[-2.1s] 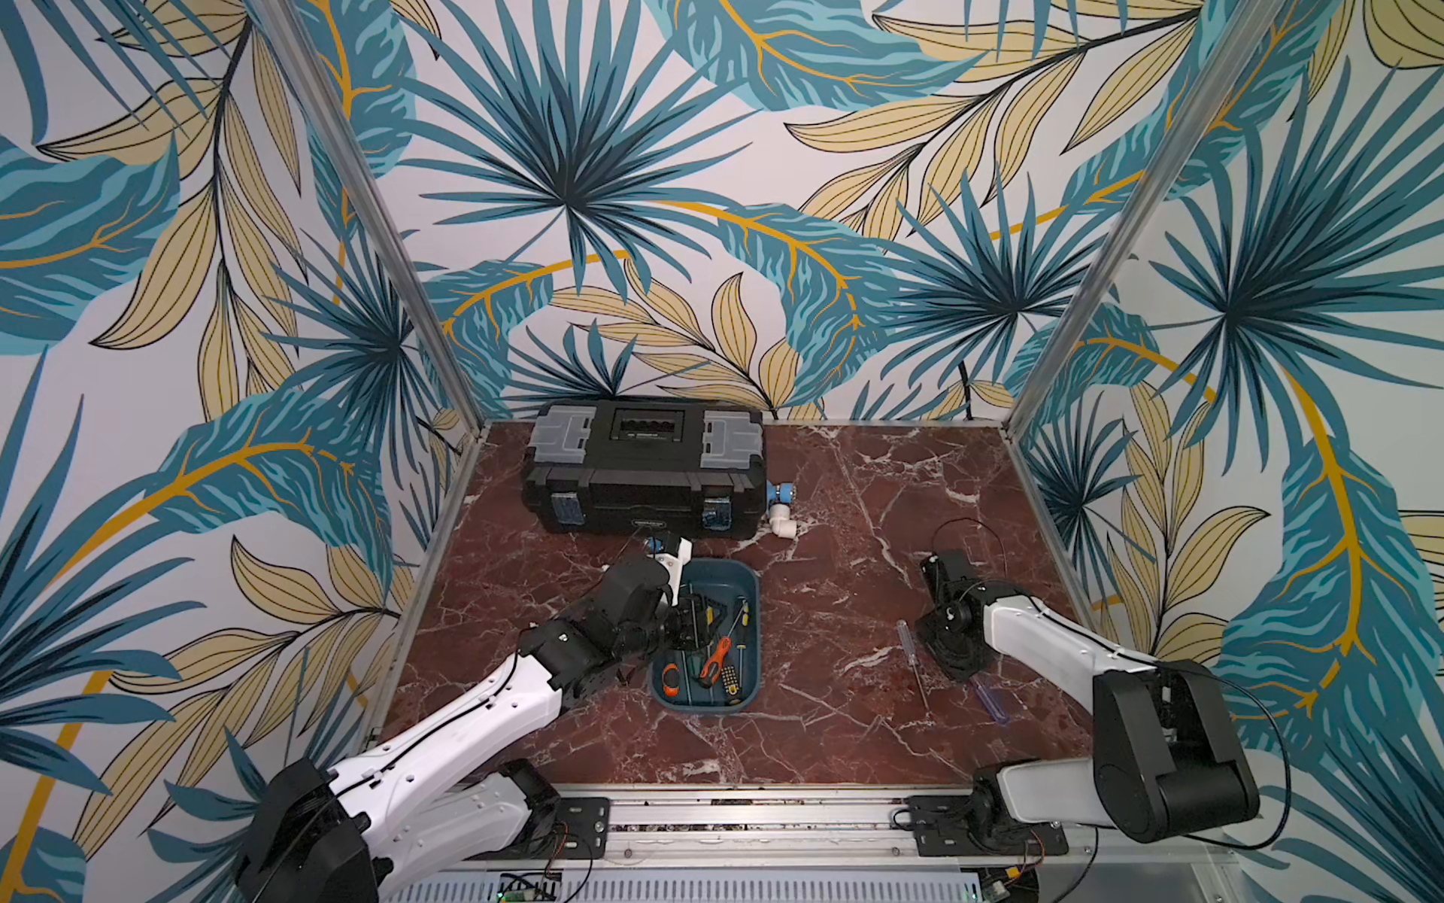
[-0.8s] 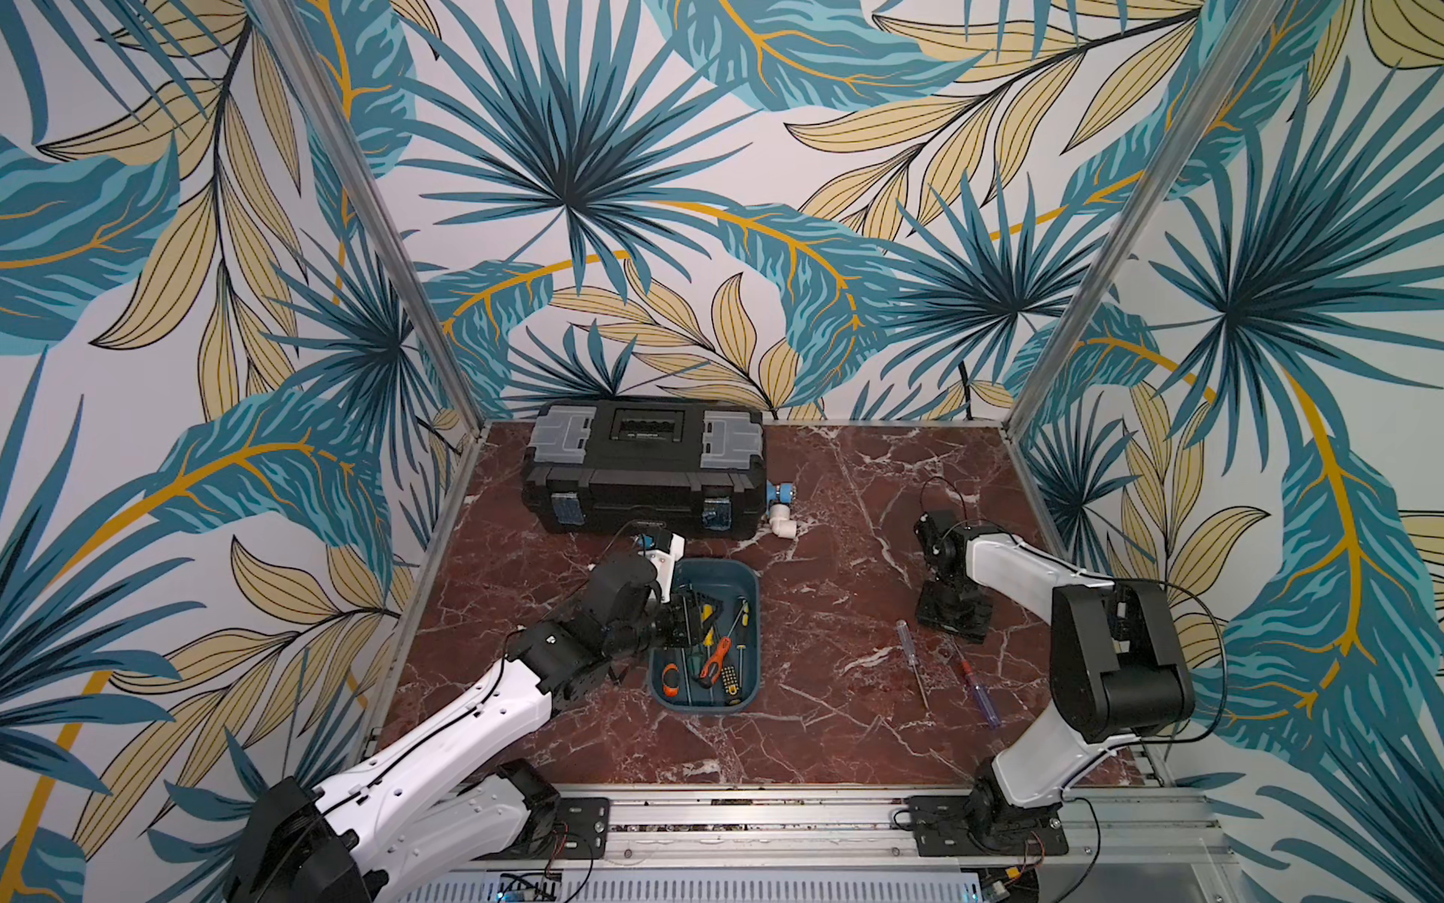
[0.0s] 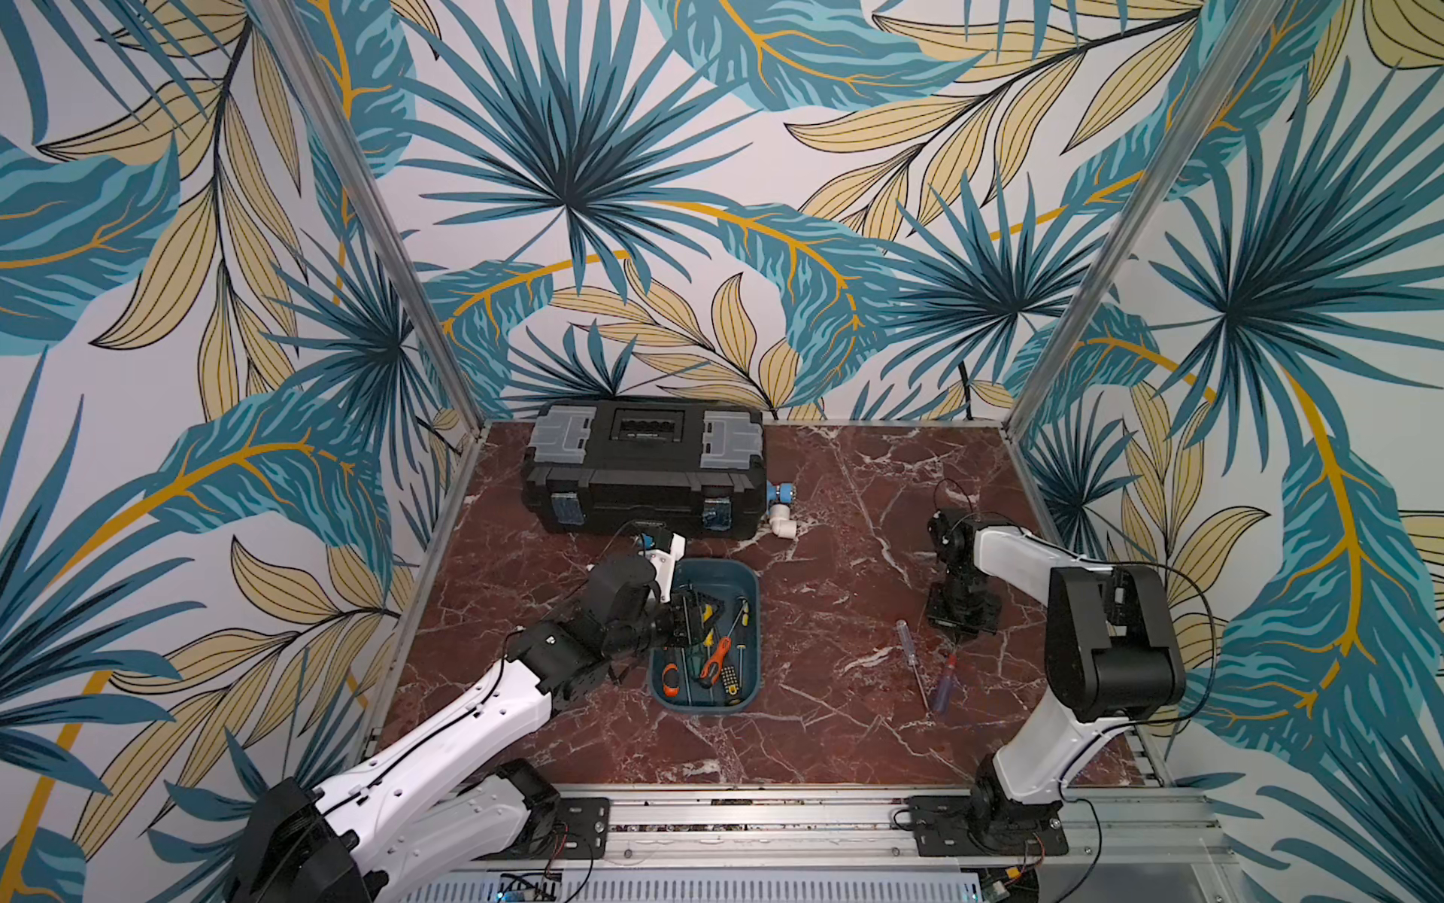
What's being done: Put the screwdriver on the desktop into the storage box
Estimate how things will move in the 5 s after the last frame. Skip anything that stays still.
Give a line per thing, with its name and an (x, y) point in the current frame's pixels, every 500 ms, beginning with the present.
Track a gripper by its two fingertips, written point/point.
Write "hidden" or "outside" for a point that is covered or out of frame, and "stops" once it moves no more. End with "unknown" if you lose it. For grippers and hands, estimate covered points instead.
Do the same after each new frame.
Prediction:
blue and red screwdriver: (948, 673) (927, 664) (862, 632) (785, 580) (768, 593) (767, 610) (754, 599) (737, 580) (723, 567) (723, 560) (725, 549)
left gripper: (711, 619)/(704, 598) (718, 616)/(711, 596) (747, 605)/(738, 580) (769, 603)/(760, 587) (779, 612)/(772, 596) (784, 616)/(778, 602) (769, 606)/(761, 591) (750, 594)/(740, 575) (735, 585)/(724, 564) stops
right gripper: (945, 634)/(963, 637) (927, 621)/(943, 625) (864, 587)/(869, 600) (797, 524)/(799, 535) (778, 537)/(780, 552) (772, 554)/(774, 568) (757, 576)/(760, 590) (740, 599)/(743, 614) (726, 616)/(730, 632) (725, 610)/(729, 625) (724, 600)/(727, 616)

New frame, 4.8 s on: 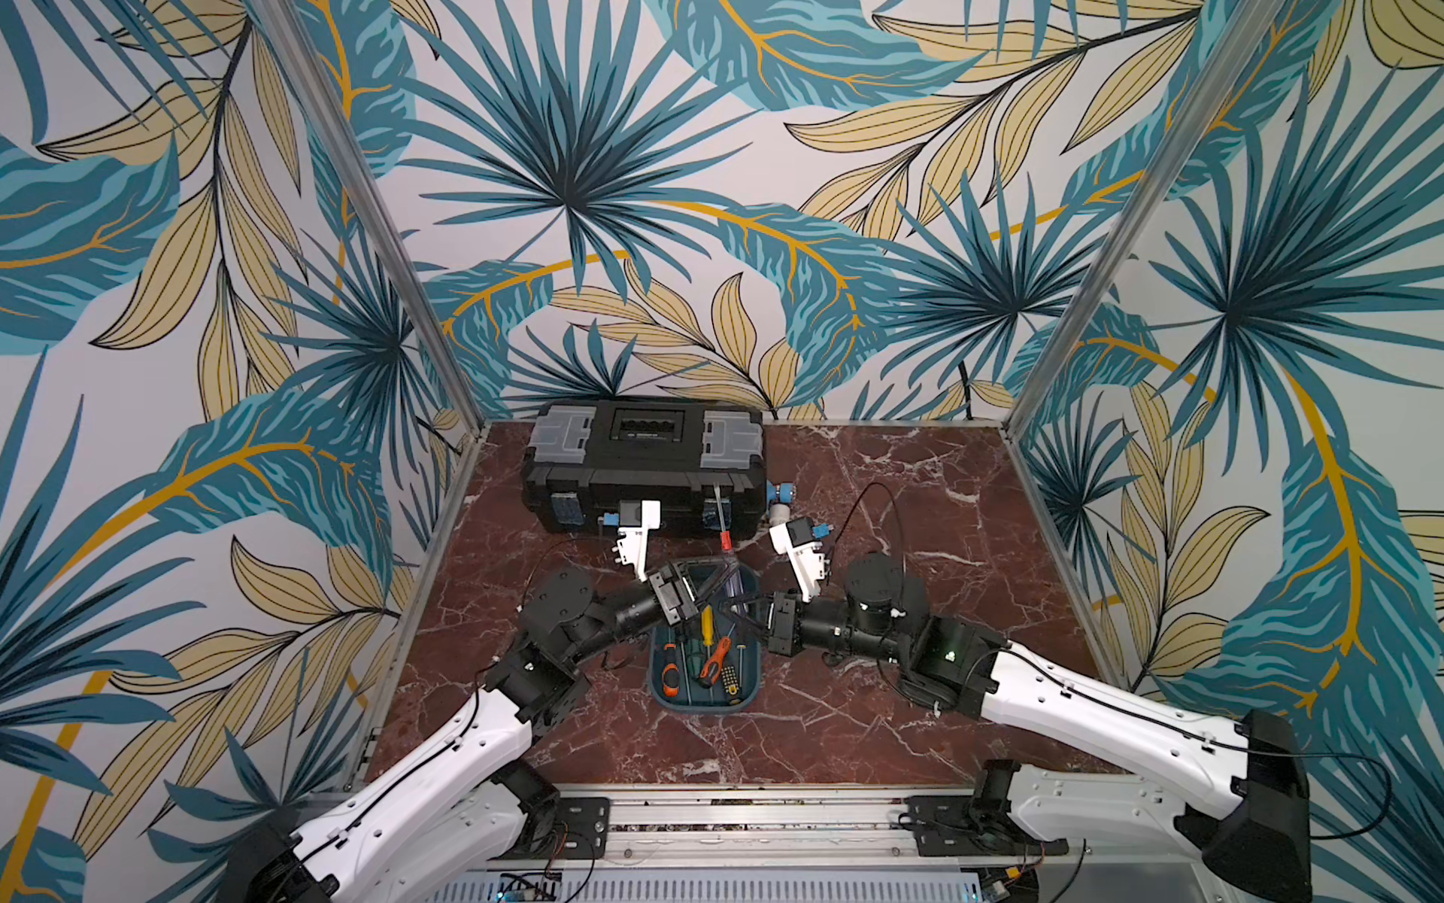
blue and red screwdriver: (729, 551) (720, 546) (702, 549) (705, 597) (704, 621) (702, 634) (713, 643) stops
clear-handled screwdriver: (911, 664) (911, 664) (911, 664) (911, 664) (911, 664) (911, 664) (911, 664) (911, 664) (914, 664) (904, 657) (846, 625)
left gripper: (731, 582)/(720, 562) (736, 578)/(726, 564) (718, 584)/(706, 571) (710, 638)/(697, 628) (706, 661)/(690, 652) (699, 668)/(681, 659) (697, 652)/(677, 646) (688, 596)/(679, 569) (687, 597)/(678, 570) (690, 597)/(680, 570) (708, 589)/(697, 567)
right gripper: (726, 600)/(729, 614) (720, 598)/(724, 619) (760, 600)/(765, 628) (849, 620)/(858, 644) (884, 630)/(896, 652) (891, 632)/(905, 655) (894, 634)/(909, 657) (902, 641)/(927, 661) (901, 655)/(926, 671) (889, 660)/(912, 673) (836, 630)/(849, 642)

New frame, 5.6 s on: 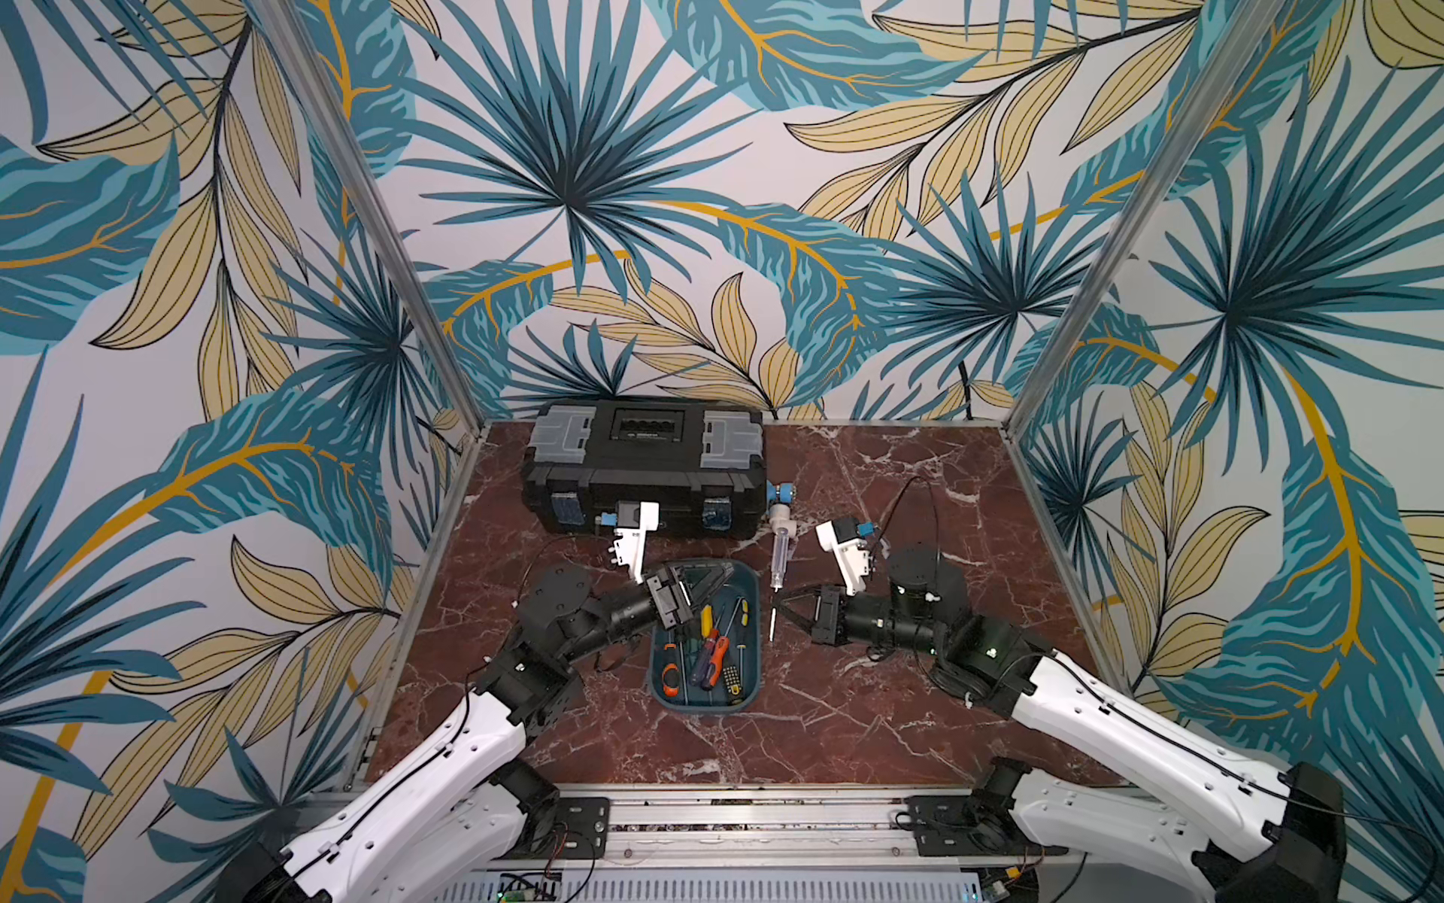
clear-handled screwdriver: (776, 587) (740, 596) (727, 594) (716, 595) (700, 592) stops
left gripper: (731, 580)/(718, 562) (742, 580)/(731, 564) (740, 582)/(727, 563) (726, 588)/(715, 568) (708, 582)/(694, 563) (703, 583)/(687, 565) (697, 585)/(684, 567) (695, 585)/(682, 567) (691, 583)/(679, 567) (709, 572)/(698, 556) (712, 568)/(699, 553)
right gripper: (772, 594)/(774, 605) (738, 610)/(740, 621) (727, 612)/(730, 624) (721, 625)/(725, 639) (717, 643)/(726, 657) (710, 643)/(719, 660) (695, 639)/(706, 661) (693, 637)/(706, 661) (688, 632)/(704, 657) (704, 617)/(713, 641) (719, 609)/(727, 638)

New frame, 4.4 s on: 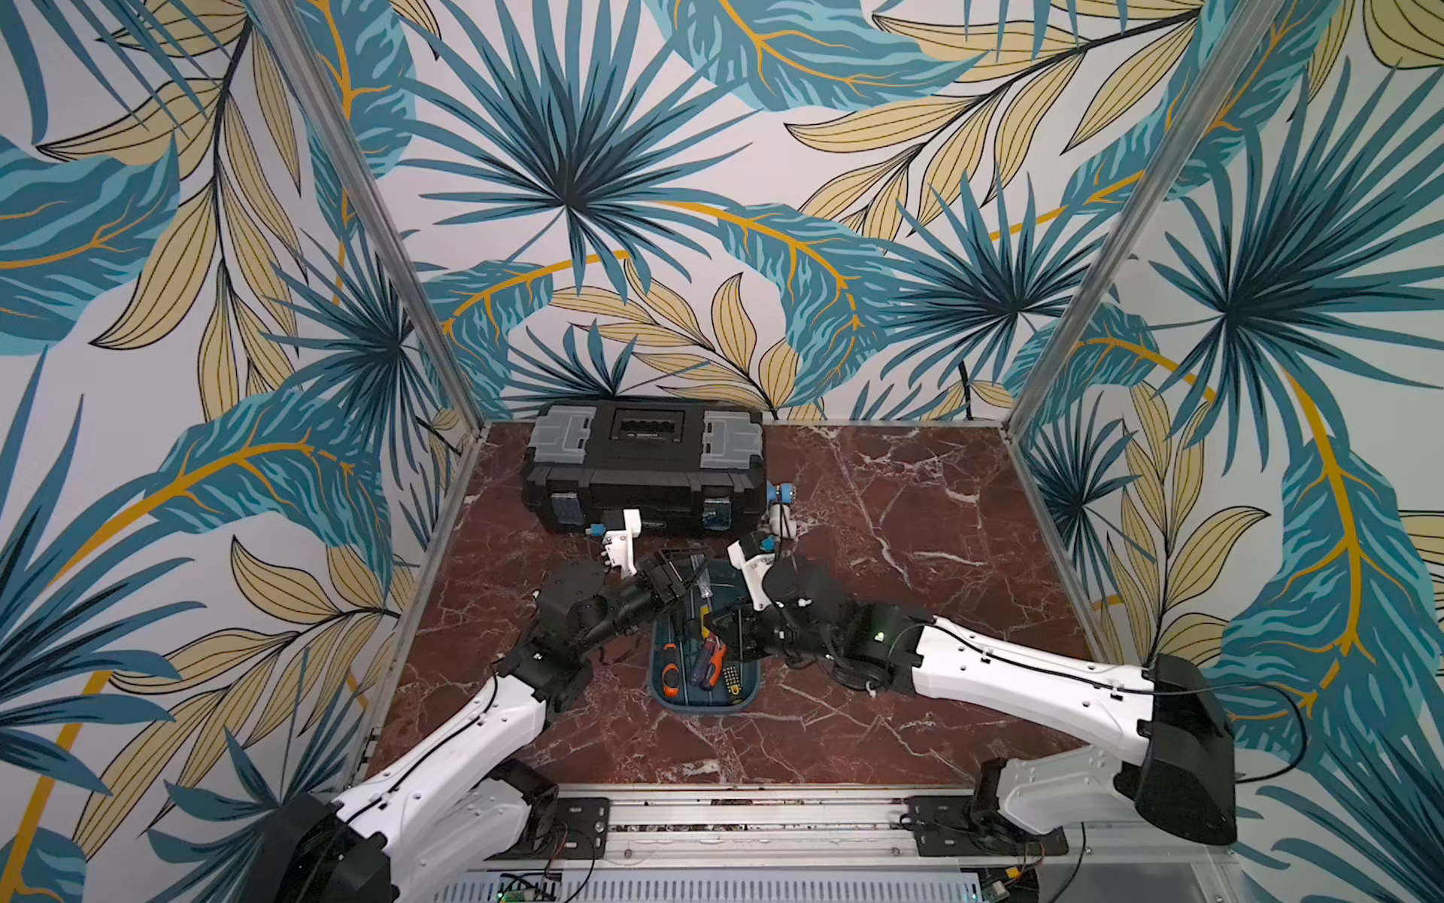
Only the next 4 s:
clear-handled screwdriver: (695, 596) (695, 589) (670, 616) (669, 627) (668, 638) stops
left gripper: (706, 573)/(695, 558) (720, 564)/(708, 551) (681, 580)/(663, 562) (664, 560)/(616, 556) (646, 540)/(569, 551) (593, 545)/(511, 568) (570, 552)/(492, 570) (594, 549)/(515, 552) (602, 549)/(521, 550)
right gripper: (704, 619)/(713, 641) (704, 612)/(711, 639) (781, 598)/(792, 634) (836, 590)/(886, 620) (891, 581)/(980, 605) (930, 576)/(1024, 603) (932, 565)/(1017, 587) (914, 555)/(995, 567) (914, 555)/(995, 567)

